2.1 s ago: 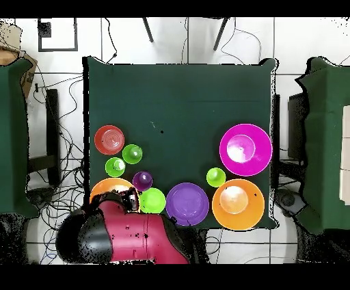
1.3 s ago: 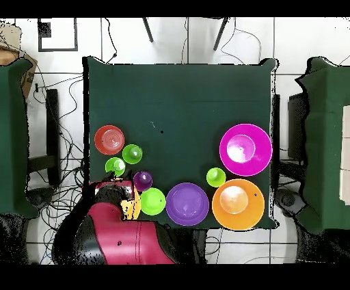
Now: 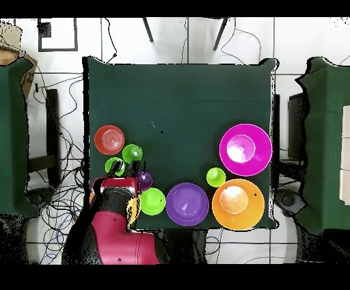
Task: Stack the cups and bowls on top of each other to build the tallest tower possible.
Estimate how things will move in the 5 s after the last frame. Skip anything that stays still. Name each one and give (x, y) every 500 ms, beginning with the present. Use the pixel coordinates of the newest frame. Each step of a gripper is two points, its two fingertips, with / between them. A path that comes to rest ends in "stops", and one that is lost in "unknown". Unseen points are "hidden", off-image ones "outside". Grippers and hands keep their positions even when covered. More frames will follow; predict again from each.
large orange bowl: (116, 204) (116, 204) (116, 204) (116, 204) (116, 204) (116, 204) (116, 204) (116, 204) (115, 204) (112, 204) (109, 204)
gripper: (123, 161)/(136, 160) (127, 161)/(140, 161) (131, 160)/(144, 160) (130, 161)/(143, 161) (131, 154)/(143, 154) (139, 154)/(151, 154) (156, 174)/(167, 175) (151, 181)/(162, 182) (148, 191)/(159, 192) (142, 199)/(152, 201) (136, 205)/(146, 206)

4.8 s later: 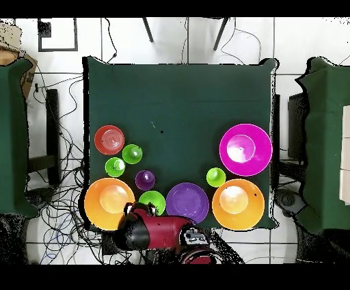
gripper: (139, 202)/(149, 203) (136, 205)/(146, 206) (136, 206)/(147, 207) (136, 211)/(146, 212) (137, 217)/(147, 217) (138, 219)/(148, 219) (139, 220)/(149, 219) (141, 217)/(151, 217) (143, 212)/(153, 212) (145, 209)/(155, 210) (145, 211)/(155, 211)

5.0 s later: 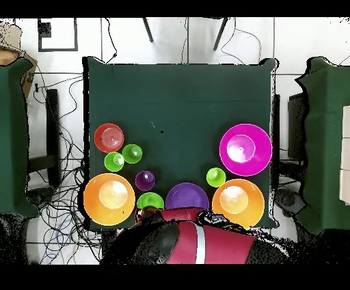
gripper: (145, 210)/(155, 210) (147, 202)/(157, 202) (150, 199)/(160, 199) (153, 199)/(163, 200) (155, 199)/(165, 200) (154, 199)/(164, 199) (153, 197)/(163, 197) (152, 197)/(162, 196) (151, 199)/(160, 199) stops

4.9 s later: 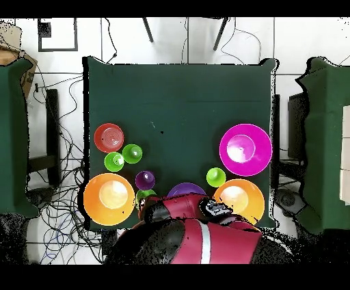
large orange bowl: (109, 199) (109, 199) (109, 199) (109, 199) (109, 199) (109, 199) (109, 199) (113, 200) (116, 203) (117, 205) (115, 203)
small green bowl: (148, 202) (148, 202) (148, 202) (148, 202) (147, 202) (147, 202) (147, 202) (149, 207) (153, 211) stops
gripper: (149, 200)/(159, 199) (148, 196)/(158, 194) (151, 192)/(161, 191) (152, 190)/(162, 190) (142, 198)/(153, 197) (133, 204)/(144, 204) (133, 207)/(144, 207) (134, 210)/(144, 210) (135, 215)/(145, 215) stops

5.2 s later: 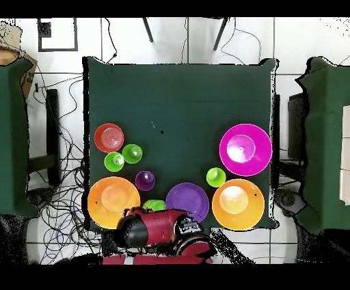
small green bowl: (154, 211) (154, 203) (156, 201) (157, 203) (158, 206) (157, 201) (154, 190) (150, 176) (149, 169) (161, 164) (171, 163)
gripper: (138, 209)/(148, 209) (144, 204)/(144, 204) (144, 203)/(144, 203) (145, 203)/(145, 203) (147, 209)/(147, 209) (148, 203)/(148, 203) (149, 188)/(149, 188) (145, 172)/(145, 172) (144, 168)/(144, 168) (156, 162)/(156, 162) (162, 161)/(162, 161)

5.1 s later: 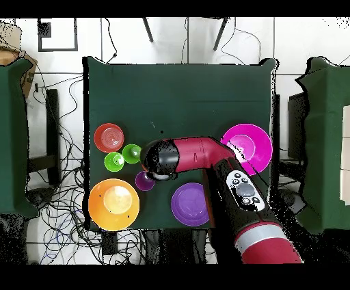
small green bowl: (172, 163) (168, 165) (166, 163) (167, 159) (169, 158) (171, 156) (170, 150) (162, 132) (157, 117) (161, 114) (170, 113)
gripper: (162, 161)/(162, 161) (158, 165)/(158, 165) (155, 161)/(155, 161) (156, 160)/(156, 160) (160, 160)/(160, 160) (163, 157)/(163, 157) (161, 152)/(161, 152) (153, 133)/(153, 133) (145, 116)/(145, 116) (151, 114)/(151, 114) (161, 113)/(161, 113)

